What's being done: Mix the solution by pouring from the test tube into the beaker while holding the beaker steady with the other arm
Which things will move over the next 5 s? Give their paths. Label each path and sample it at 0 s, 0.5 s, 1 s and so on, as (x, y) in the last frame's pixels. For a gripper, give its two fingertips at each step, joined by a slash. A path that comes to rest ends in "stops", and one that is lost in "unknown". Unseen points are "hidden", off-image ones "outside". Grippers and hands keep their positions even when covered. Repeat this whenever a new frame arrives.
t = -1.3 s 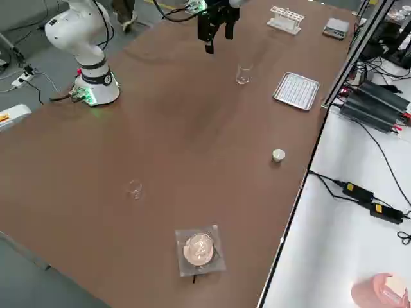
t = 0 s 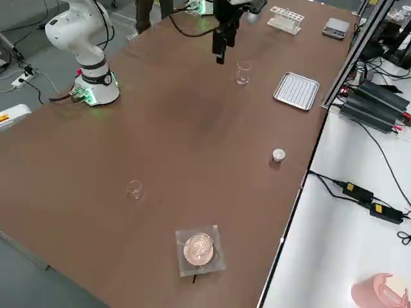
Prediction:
robot's left gripper: outside outside outside outside outside outside outside/(295, 4) (286, 4)/(297, 6) (285, 7)/(294, 9) stops
robot's right gripper: (221, 62)/(230, 47) (246, 75)/(243, 55) (260, 87)/(246, 71) (258, 92)/(242, 81) (253, 92)/(238, 83) (249, 87)/(234, 80) (246, 84)/(232, 76) stops

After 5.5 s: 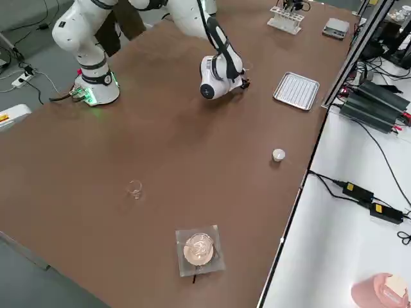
clear test tube: (286, 16) (286, 16) (286, 16) (286, 16) (286, 15) (287, 12) hidden hidden hidden hidden (294, 2)
robot's left gripper: (285, 8)/(290, 10) (285, 8)/(290, 10) (285, 8)/(290, 10) (286, 9)/(289, 10) (286, 8)/(289, 9) (287, 5)/(290, 6) (289, 1)/(292, 2) outside outside outside outside

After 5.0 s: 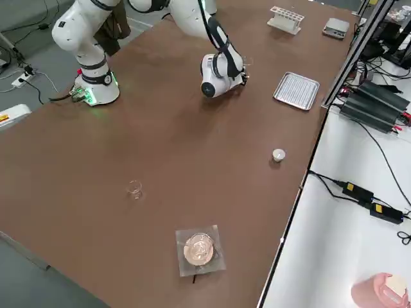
clear test tube: (294, 2) (294, 10) (290, 19) (281, 28) (272, 34) (263, 39) (258, 44) (254, 49) (253, 51) stops
robot's left gripper: outside outside/(297, 1) (289, 12)/(292, 14) (279, 25)/(282, 27) (268, 32)/(271, 34) (262, 37)/(265, 39) (258, 44)/(261, 46) (255, 48)/(259, 49) (252, 49)/(255, 51) (253, 51)/(256, 52) (253, 54)/(256, 55)

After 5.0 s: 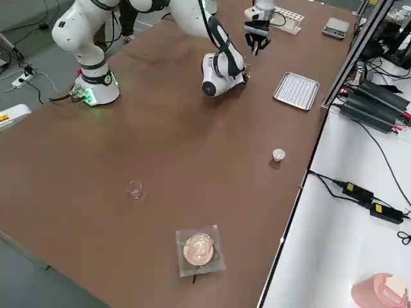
clear test tube: (254, 53) (253, 54) (253, 54) (253, 54) (254, 52) (254, 50) (254, 48) (261, 41) (270, 33) (293, 12) (305, 2)
robot's left gripper: (253, 54)/(256, 55) (253, 54)/(257, 55) (252, 55)/(256, 56) (253, 54)/(256, 55) (254, 51)/(257, 52) (255, 48)/(258, 49) (253, 48)/(256, 50) (255, 46)/(258, 47) (263, 38)/(267, 39) (290, 17)/(294, 18) (301, 4)/(305, 6)
robot's right gripper: (245, 75)/(237, 71) (245, 75)/(237, 71) (245, 75)/(237, 71) (244, 75)/(237, 71) (244, 75)/(237, 71) (245, 75)/(237, 71) (245, 75)/(237, 71) (245, 74)/(237, 71) (245, 74)/(237, 70) (249, 75)/(235, 68) (252, 79)/(239, 71)

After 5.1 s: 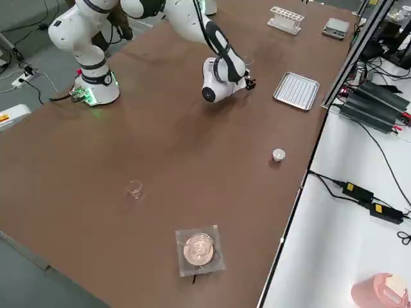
robot's left gripper: (302, 1)/(305, 2) outside outside outside outside outside outside outside outside outside outside/(291, 0)
robot's right gripper: (253, 80)/(239, 73) (258, 89)/(245, 80) (265, 90)/(252, 80) (277, 89)/(263, 78) (283, 89)/(272, 74) (282, 87)/(277, 69) (279, 83)/(278, 65) (275, 79)/(276, 61) (266, 72)/(269, 54) (253, 62)/(258, 44) (236, 56)/(243, 39)

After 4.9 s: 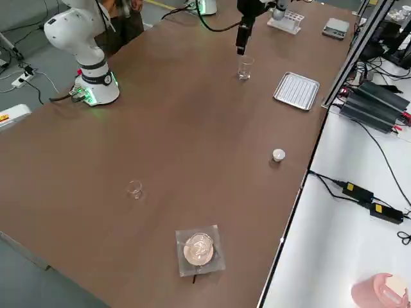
robot's left gripper: outside (287, 1)/(290, 2) (287, 3)/(290, 4) (286, 6)/(289, 7) (286, 7)/(289, 8) (285, 6)/(292, 8) outside outside outside outside outside
robot's right gripper: (240, 53)/(246, 36) (221, 51)/(229, 36) (201, 32)/(211, 18) (203, 36)/(215, 23) (199, 38)/(212, 25) (200, 34)/(213, 22) stops

